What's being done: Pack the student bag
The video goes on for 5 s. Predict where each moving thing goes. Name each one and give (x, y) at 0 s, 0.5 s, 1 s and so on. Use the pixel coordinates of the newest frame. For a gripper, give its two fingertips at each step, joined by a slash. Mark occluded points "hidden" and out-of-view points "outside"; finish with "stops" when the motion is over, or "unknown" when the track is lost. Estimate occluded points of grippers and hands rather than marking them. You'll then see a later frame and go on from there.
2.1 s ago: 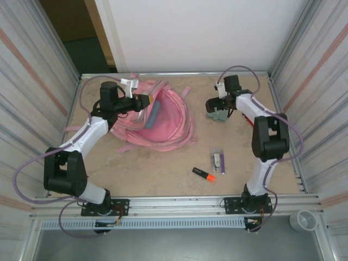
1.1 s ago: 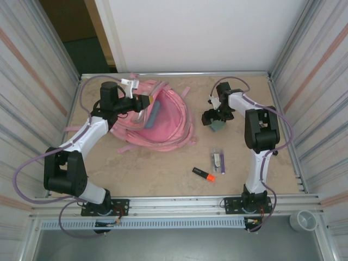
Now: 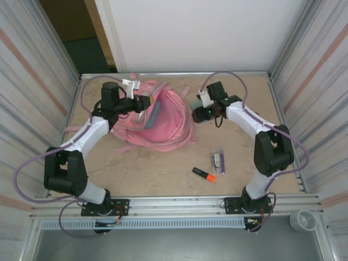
grey-green wallet: (200, 111) (162, 117) (162, 119) (158, 119) (155, 120) hidden hidden hidden hidden hidden hidden
robot's left gripper: (152, 99)/(153, 100) (152, 98)/(153, 98) (152, 98)/(153, 98) (156, 100)/(157, 100) (166, 104)/(167, 104) (127, 111)/(139, 108) (122, 128)/(128, 122) (128, 125)/(128, 125) (130, 124)/(130, 124) stops
robot's right gripper: (195, 117)/(205, 114) (155, 119)/(169, 119) (160, 119)/(169, 121) (151, 112)/(156, 113) (175, 122)/(186, 123) (144, 141)/(152, 138) (140, 137)/(147, 136) (138, 141)/(145, 140) (134, 139)/(139, 141) (133, 136)/(137, 137) (135, 134)/(138, 135)

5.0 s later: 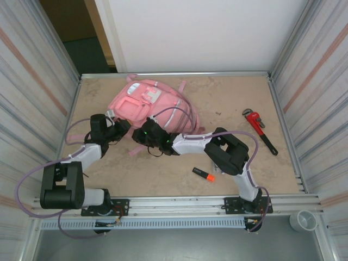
pink backpack: (154, 111) (154, 111) (154, 111) (150, 113) (152, 114) (153, 115) (153, 115) (153, 115) (156, 116) (157, 118) (156, 122)
robot's left gripper: (131, 124)/(132, 124) (132, 124)/(132, 124) (131, 124)/(132, 124) (124, 123)/(124, 123) (124, 116)/(133, 114) (147, 120)/(155, 131) (162, 128)/(164, 138) (165, 129)/(165, 130) (155, 132)/(155, 132) (166, 128)/(170, 145) (164, 126)/(167, 135)
robot's right gripper: (135, 134)/(138, 135) (135, 132)/(138, 134) (140, 134)/(140, 134) (171, 138)/(172, 138) (170, 140)/(171, 140) (170, 135)/(171, 134) (169, 135)/(170, 135) (171, 134)/(172, 134) (193, 121)/(194, 121) (175, 128)/(176, 128) (174, 132)/(174, 132)

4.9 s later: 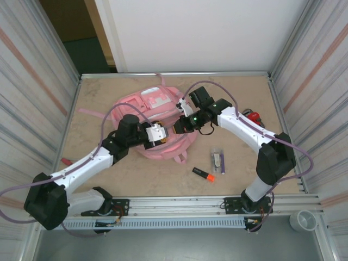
pink backpack: (156, 122) (156, 123) (157, 125) (154, 124) (153, 124) (154, 124) (152, 124) (152, 124) (149, 125) stops
robot's left gripper: (164, 127)/(166, 137) (159, 129)/(160, 130) (151, 131)/(152, 132) (150, 131)/(150, 132) (149, 130)/(150, 131) (155, 131)/(155, 132) (146, 123)/(156, 134) (127, 128)/(140, 125) (124, 124)/(136, 120) (115, 109)/(131, 105) (152, 146)/(164, 145)
robot's right gripper: (174, 132)/(174, 131) (181, 130)/(181, 130) (188, 119)/(189, 119) (185, 116)/(185, 116) (184, 115)/(185, 115) (199, 110)/(206, 111) (186, 105)/(193, 105) (180, 113)/(185, 115) (167, 131)/(170, 132) (164, 129)/(170, 128) (183, 113)/(189, 113)

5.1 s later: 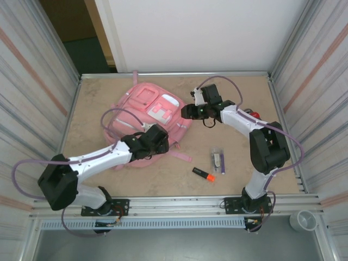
robot's left gripper: (153, 146)/(165, 145) (152, 140)/(161, 139) (149, 138)/(155, 137) (151, 137)/(153, 137) (154, 140)/(156, 140) (153, 140)/(154, 140) (148, 137)/(148, 137) (150, 141)/(151, 141) (154, 145)/(154, 145) (154, 149)/(157, 149) (154, 149)/(157, 149)
robot's right gripper: (182, 114)/(188, 114) (180, 119)/(186, 119) (178, 122)/(183, 123) (179, 121)/(185, 122) (158, 113)/(162, 113) (168, 115)/(170, 116) (176, 114)/(179, 115) (166, 124)/(171, 125) (159, 135)/(161, 136) (163, 133)/(165, 134) (166, 131)/(168, 132)

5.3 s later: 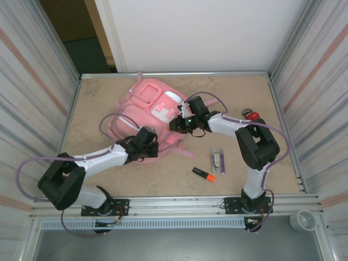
pink backpack: (148, 121) (148, 121) (149, 120) (150, 120) (151, 120) (152, 120) (153, 120) (154, 121) (158, 122) (161, 123) (163, 124)
robot's left gripper: (154, 149)/(155, 149) (153, 148)/(153, 148) (148, 149)/(148, 149) (151, 148)/(154, 149) (154, 148)/(159, 149) (154, 150)/(158, 151) (157, 149)/(157, 149) (161, 145)/(161, 145) (160, 147)/(161, 147) (147, 140)/(147, 140) (148, 143)/(148, 143)
robot's right gripper: (168, 129)/(170, 129) (158, 126)/(160, 126) (158, 131)/(160, 131) (162, 129)/(163, 129) (161, 129)/(163, 129) (161, 129)/(163, 129) (163, 129)/(166, 129) (164, 131)/(172, 134) (168, 132)/(168, 132) (182, 126)/(182, 126) (179, 122)/(188, 118)

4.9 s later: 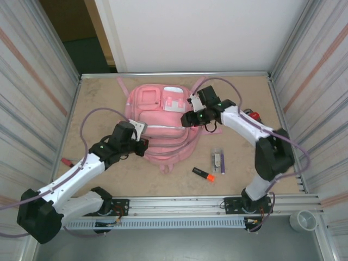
robot's left gripper: (148, 143)/(148, 143) (149, 143)/(149, 143) (149, 143)/(149, 143) (135, 139)/(135, 139) (130, 133)/(130, 133) (129, 127)/(130, 127) (134, 138)/(141, 139) (139, 139)/(143, 140) (141, 138)/(142, 138) (137, 127)/(137, 127) (136, 131)/(141, 136)
robot's right gripper: (182, 123)/(190, 122) (161, 138)/(166, 129) (161, 138)/(162, 135) (164, 137)/(164, 136) (164, 139)/(164, 138) (166, 138)/(166, 137) (168, 134)/(168, 133) stops

